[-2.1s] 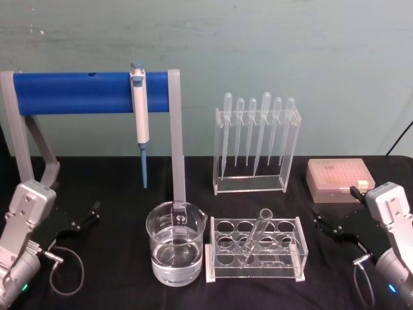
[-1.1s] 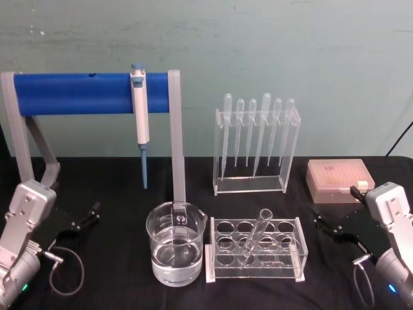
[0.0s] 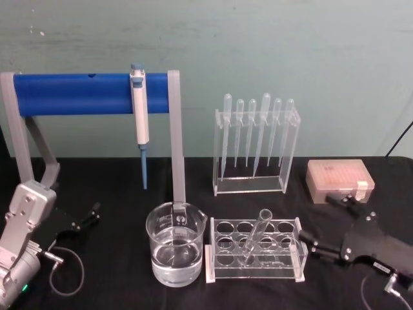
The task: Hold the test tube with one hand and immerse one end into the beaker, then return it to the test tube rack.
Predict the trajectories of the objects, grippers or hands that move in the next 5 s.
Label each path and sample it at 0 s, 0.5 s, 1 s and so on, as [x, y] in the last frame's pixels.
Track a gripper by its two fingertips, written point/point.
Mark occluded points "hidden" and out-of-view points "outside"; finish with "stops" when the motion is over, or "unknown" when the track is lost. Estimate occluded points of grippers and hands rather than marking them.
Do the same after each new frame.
clear glass test tube: [256, 236] [256, 236] [256, 236] [256, 236] [256, 236] [256, 235] [255, 228] [254, 204] [234, 173] [207, 164] [194, 184]
robot's right gripper: [302, 234]/[328, 198] [271, 249]/[286, 206] [254, 243]/[267, 204] [248, 244]/[262, 205] [250, 237]/[259, 209] [254, 228]/[258, 218] [254, 219]/[257, 210] [251, 192]/[254, 183] [233, 156]/[237, 146] [190, 144]/[194, 134] [170, 172]/[173, 162]

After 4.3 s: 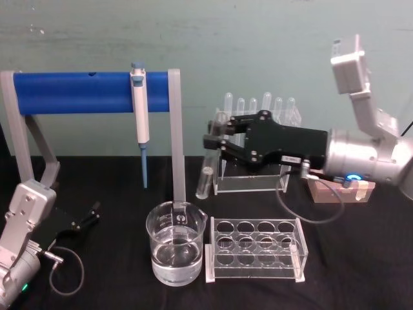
clear glass test tube: [212, 156] [199, 176] [187, 196] [174, 216] [177, 223] [179, 225] stops
robot's right gripper: [208, 141]/[211, 131] [174, 157]/[177, 147] [169, 194]/[171, 183] [167, 206]/[170, 195] [170, 214]/[173, 204] [173, 215]/[176, 205] stops

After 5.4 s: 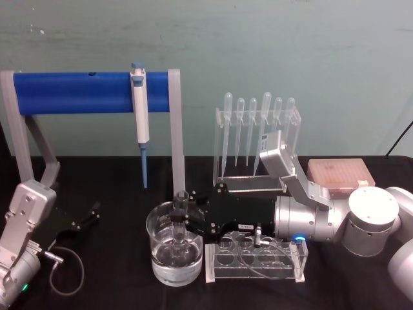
clear glass test tube: [179, 225] [179, 225] [179, 225] [179, 225] [179, 225] [179, 225] [179, 225] [179, 225] [179, 217] [181, 197] [194, 176]
robot's right gripper: [173, 215]/[176, 205] [173, 215]/[176, 205] [173, 215]/[176, 205] [173, 215]/[176, 205] [173, 215]/[176, 205] [173, 215]/[176, 205] [173, 215]/[176, 205] [173, 215]/[176, 205] [171, 208]/[173, 198] [174, 184]/[177, 174] [189, 163]/[192, 151]

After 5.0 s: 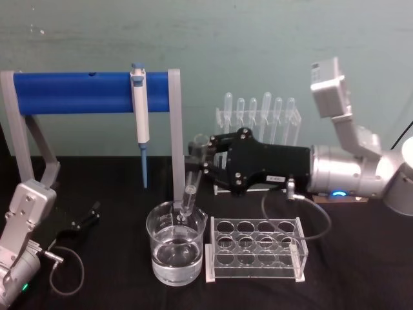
clear glass test tube: [194, 176] [228, 192] [262, 208] [260, 210] [258, 213] [256, 215] [255, 223] [254, 231] [256, 237] stops
robot's right gripper: [189, 163]/[192, 151] [234, 176]/[237, 163] [259, 197]/[262, 186] [262, 203]/[265, 192] [255, 199]/[258, 189] [252, 204]/[255, 194] [249, 216]/[252, 207] [249, 222]/[253, 212] [246, 226]/[253, 206] [243, 225]/[256, 185] [266, 180]/[293, 140]

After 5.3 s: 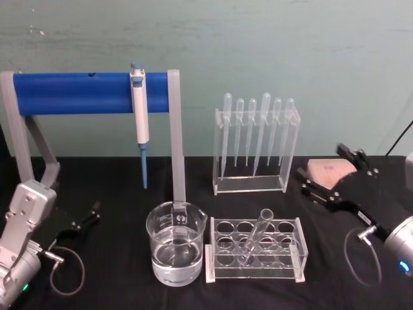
robot's right gripper: [302, 175]/[340, 152] [306, 189]/[346, 172] stops

